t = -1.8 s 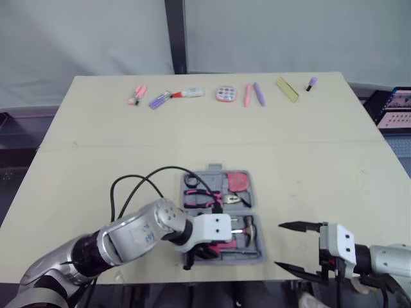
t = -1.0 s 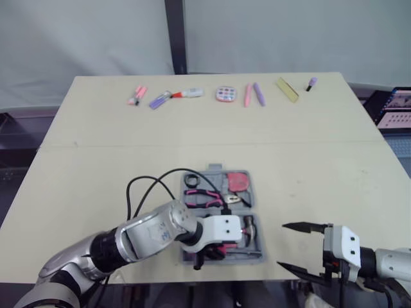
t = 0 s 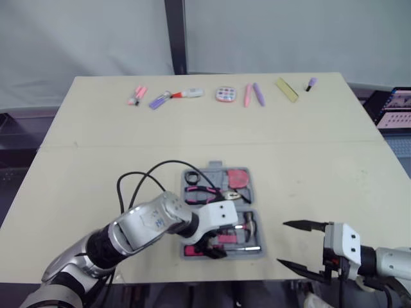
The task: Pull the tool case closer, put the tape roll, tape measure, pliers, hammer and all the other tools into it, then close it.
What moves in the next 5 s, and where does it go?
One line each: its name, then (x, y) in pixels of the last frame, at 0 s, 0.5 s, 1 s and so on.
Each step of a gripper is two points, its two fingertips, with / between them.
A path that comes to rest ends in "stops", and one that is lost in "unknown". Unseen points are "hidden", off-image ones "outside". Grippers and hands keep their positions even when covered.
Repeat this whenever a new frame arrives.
left gripper: (227, 253)/(225, 257) (222, 245)/(221, 248) (217, 240)/(216, 243) (215, 245)/(214, 247) (216, 247)/(215, 249) (217, 248)/(216, 250) (218, 249)/(217, 251) (204, 238)/(204, 240) (181, 220)/(181, 222) (166, 210)/(166, 212) (162, 213)/(163, 215)
right gripper: (283, 223)/(276, 259) (282, 220)/(275, 256) (282, 218)/(275, 253) (284, 217)/(276, 251) (287, 216)/(278, 250) (287, 216)/(278, 251) (288, 217)/(279, 252) (288, 217)/(277, 249) (287, 215)/(274, 243) (285, 214)/(272, 235) (278, 213)/(273, 223)

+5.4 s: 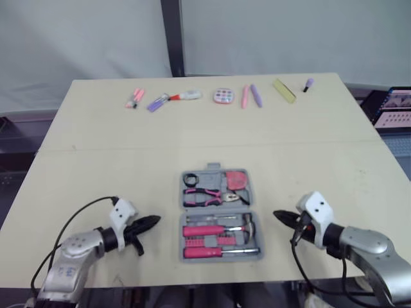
grey tool case: (219, 215) (218, 214) (219, 214) (222, 214) (223, 225) (223, 228) (223, 231) stops
pink-handled screwdriver: (219, 252) (218, 251) (219, 250) (223, 252) (224, 264) (223, 269) (223, 272) stops
black tape roll: (190, 180) (188, 179) (190, 178) (193, 179) (195, 187) (194, 190) stops
pink tape measure: (236, 180) (234, 179) (236, 179) (239, 180) (241, 188) (241, 191) stops
pink and black pliers: (211, 197) (209, 196) (211, 196) (214, 196) (215, 206) (214, 209) stops
pink-handled hammer: (219, 229) (218, 228) (219, 228) (222, 229) (224, 240) (223, 244) stops
clear tester screwdriver: (211, 218) (210, 218) (211, 217) (215, 218) (216, 228) (215, 232) stops
left gripper: (160, 216)/(161, 218) (180, 211)/(180, 213) (186, 208)/(186, 210) (190, 209)/(190, 211) (191, 219)/(191, 221) (190, 221)/(190, 223) (189, 224)/(189, 225) (174, 216)/(174, 218) (180, 224)/(180, 226) (193, 238)/(193, 240) (206, 251)/(206, 253)
right gripper: (274, 212)/(273, 214) (268, 210)/(267, 212) (259, 205)/(259, 207) (252, 206)/(252, 208) (254, 217)/(254, 219) (254, 220)/(254, 222) (254, 223)/(254, 225) (265, 218)/(265, 220) (267, 208)/(267, 210) (265, 196)/(265, 198) (262, 185)/(262, 187)

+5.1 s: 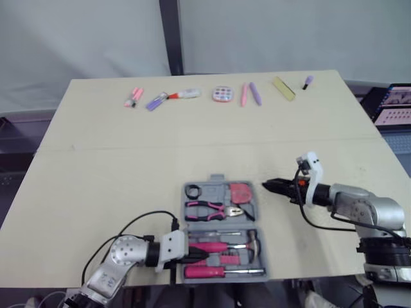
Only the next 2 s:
grey tool case: (222, 232) (222, 232) (221, 232) (221, 241) (221, 250)
left gripper: (209, 253)/(209, 256) (209, 253)/(209, 256) (208, 254)/(208, 257) (187, 253)/(187, 256) (165, 252)/(165, 255)
right gripper: (262, 183)/(262, 185) (250, 185)/(250, 187) (238, 188)/(238, 190) (249, 209)/(249, 224) (261, 230)/(260, 257)

